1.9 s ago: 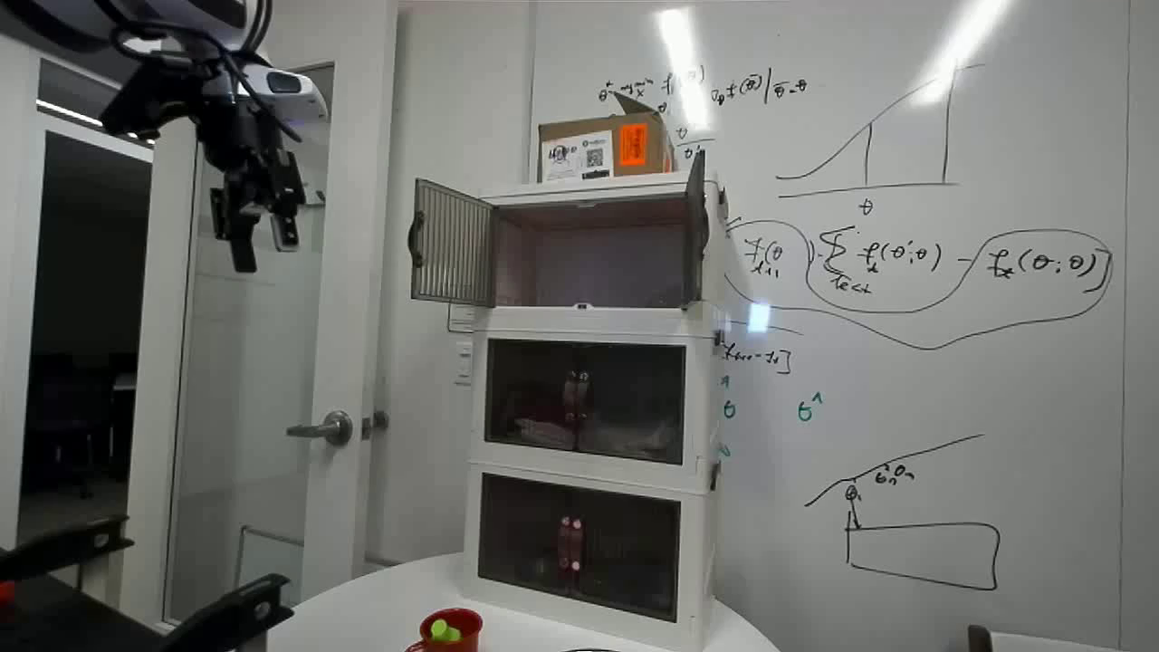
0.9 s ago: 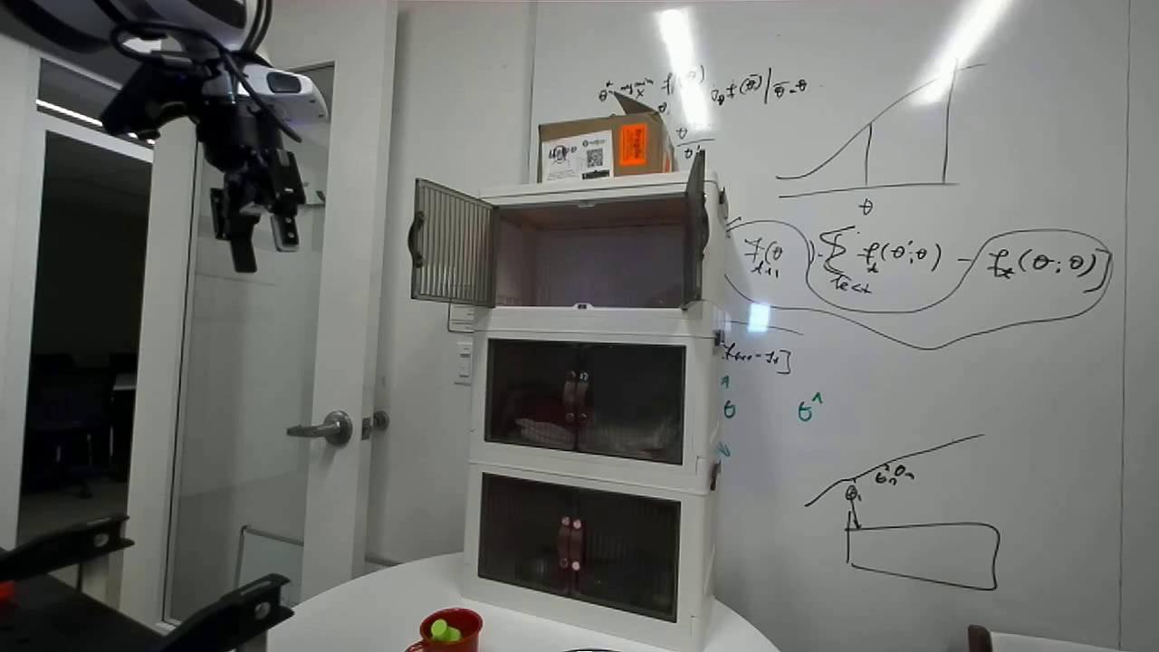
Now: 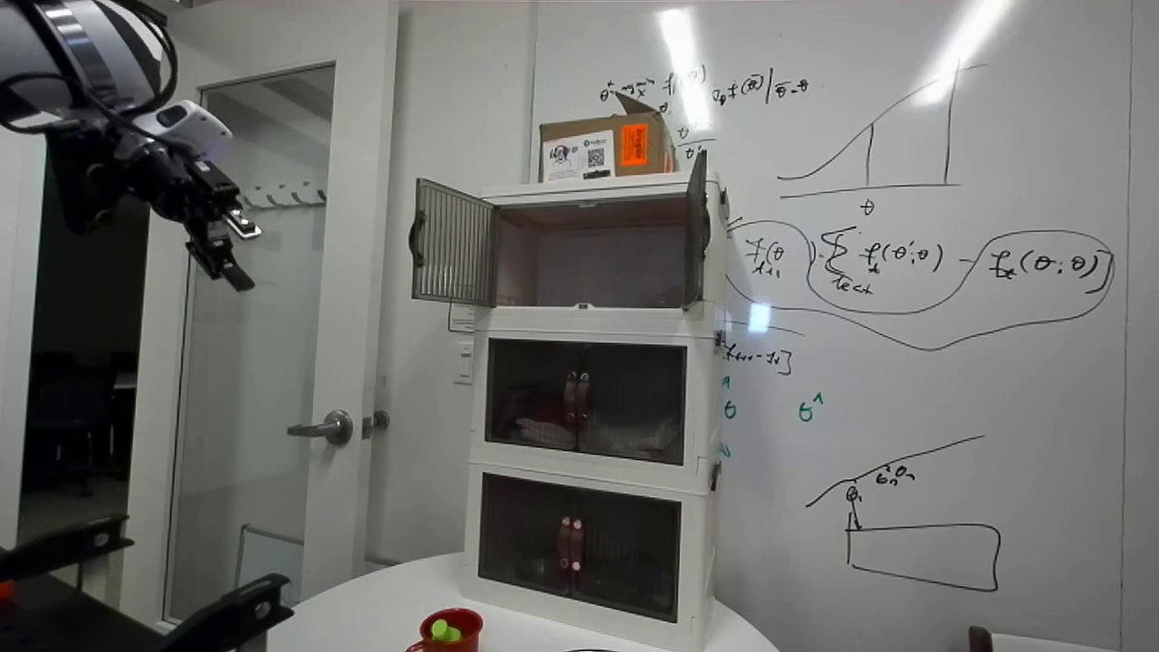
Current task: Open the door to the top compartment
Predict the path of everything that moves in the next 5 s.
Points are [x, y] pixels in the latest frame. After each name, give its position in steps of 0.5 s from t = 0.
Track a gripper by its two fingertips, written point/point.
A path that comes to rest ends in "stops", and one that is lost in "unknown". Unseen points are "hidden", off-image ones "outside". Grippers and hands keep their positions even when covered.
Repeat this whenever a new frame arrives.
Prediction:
gripper: [259, 239]/[253, 286] [233, 218]/[260, 283] [252, 249]/[282, 308] [251, 241]/[288, 298] [305, 280]/[343, 319] [356, 305]/[390, 332] [386, 314]/[419, 335] [387, 314]/[419, 335] [387, 314]/[419, 335] [395, 315]/[425, 336] [492, 313]/[499, 334]

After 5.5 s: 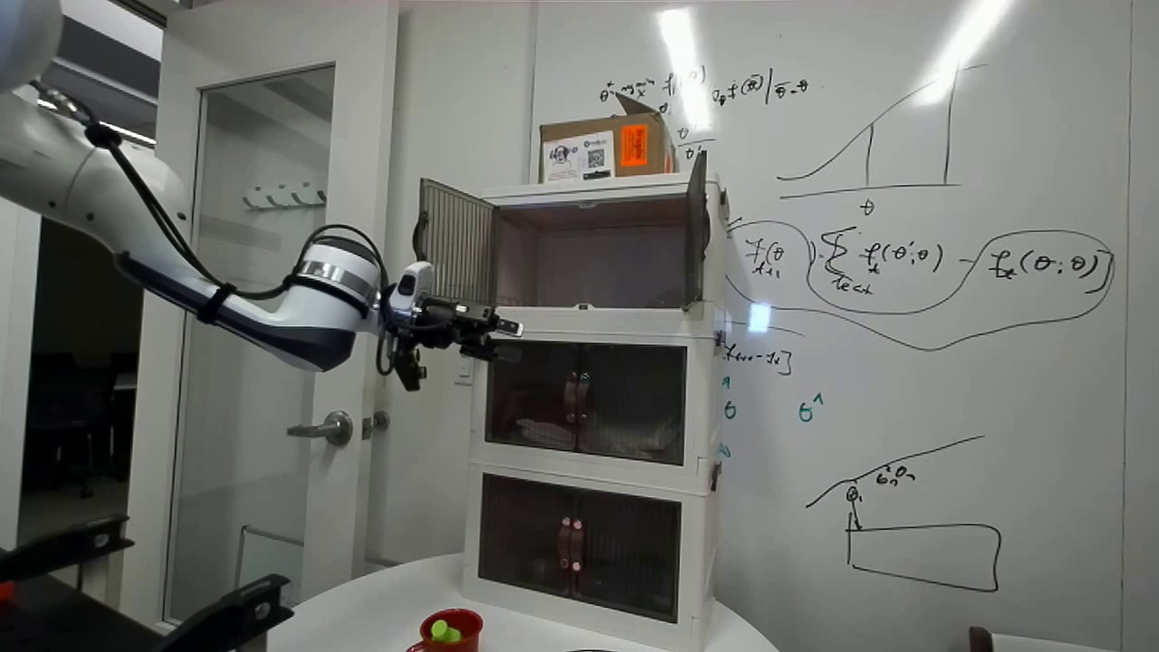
gripper: [521, 332]/[519, 355] [523, 350]/[520, 376] [539, 360]/[536, 387] [570, 365]/[564, 386] [574, 376]/[563, 391] [575, 390]/[565, 402] [572, 395]/[568, 399] [570, 397]/[570, 397] [564, 396]/[563, 397] [547, 398]/[547, 399] [514, 390]/[505, 394]

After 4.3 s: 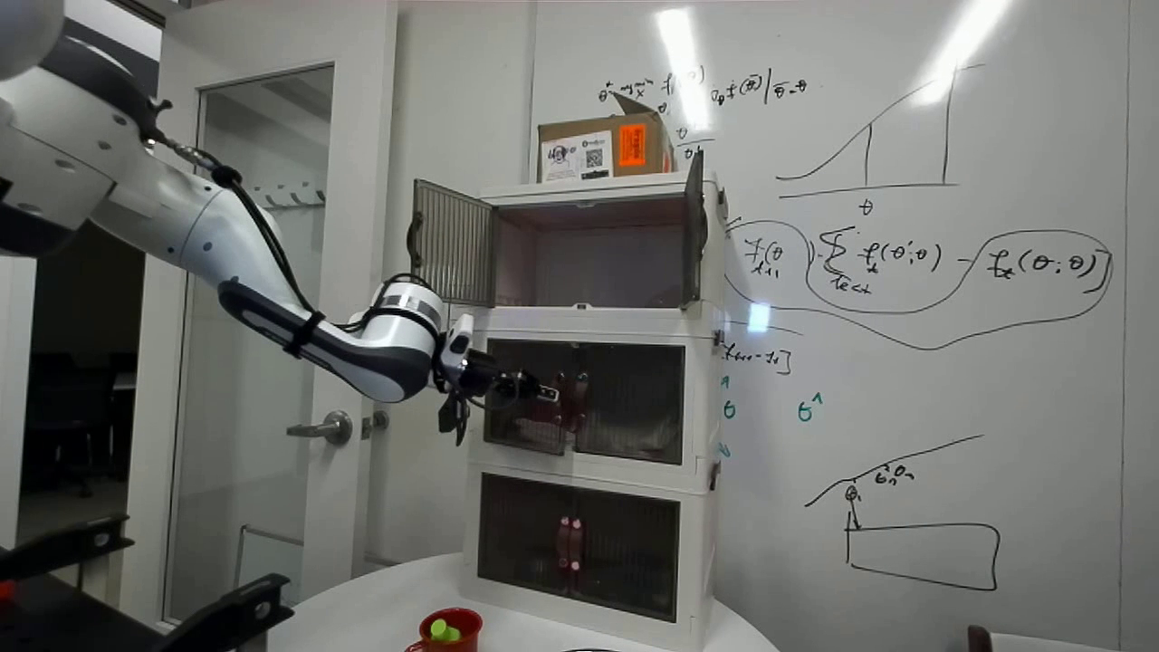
gripper: [553, 398]/[553, 398] [527, 395]/[522, 397] [499, 380]/[480, 386] [494, 359]/[461, 372] [497, 350]/[458, 369] [516, 314]/[474, 337] [549, 297]/[506, 321] [530, 313]/[484, 333] [545, 330]/[498, 349] [561, 334]/[515, 352] [556, 347]/[509, 361]

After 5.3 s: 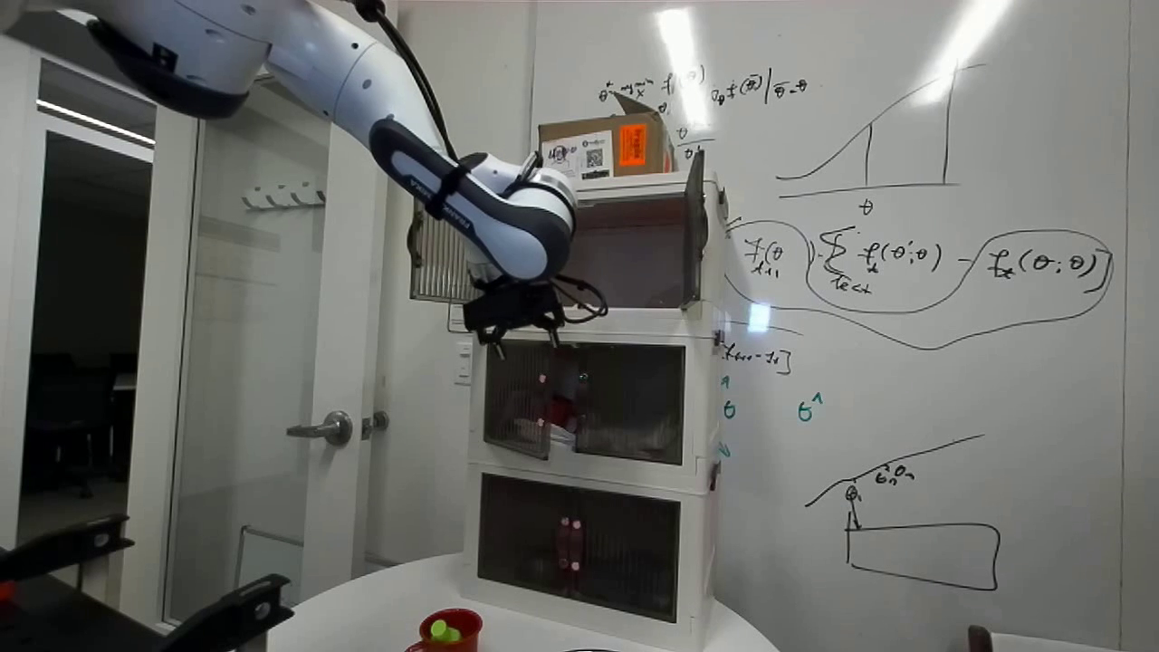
smoky translucent cabinet door: [518, 398] [508, 400] [484, 398] [459, 396] [446, 395] stops
gripper: [549, 348]/[502, 359] [525, 345]/[479, 350] [495, 346]/[450, 344] [489, 351]/[447, 345] [480, 346]/[440, 334] [481, 330]/[445, 310] [491, 302]/[458, 281] [540, 290]/[498, 291] [547, 240]/[494, 256] [539, 251]/[486, 268] [491, 319]/[431, 330]

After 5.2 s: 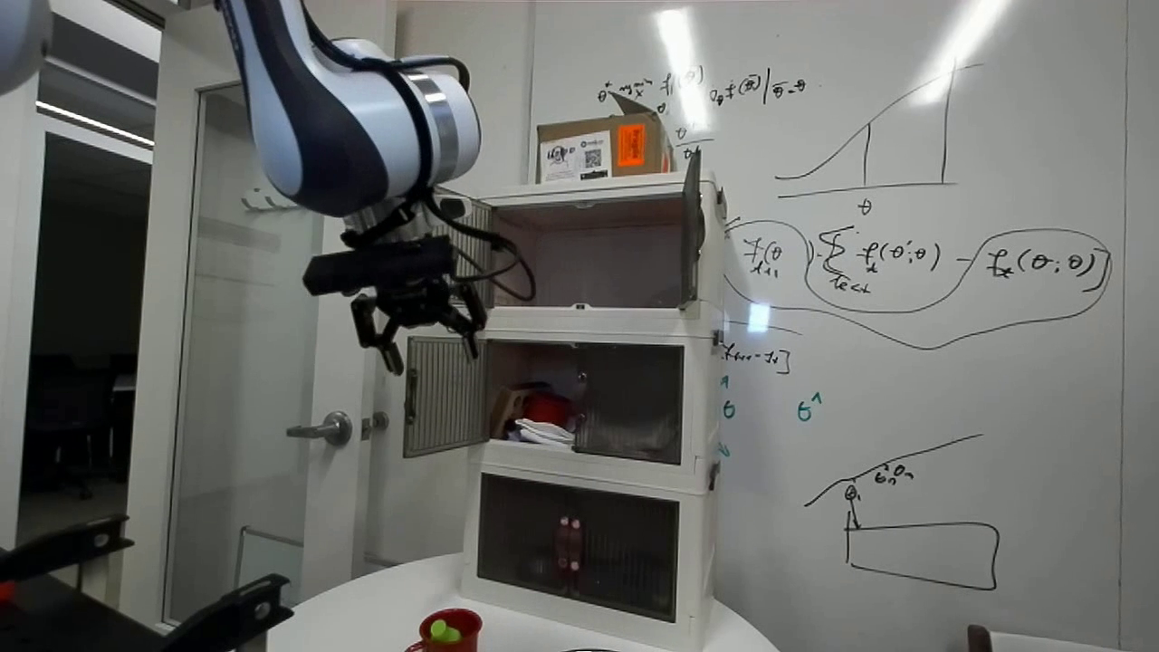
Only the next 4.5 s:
gripper: [471, 360]/[404, 371] [425, 458]/[341, 471] [396, 489]/[306, 498] [386, 494]/[296, 498] [383, 451]/[304, 434] [436, 378]/[367, 363] [446, 307]/[382, 307] [440, 246]/[380, 261] stops

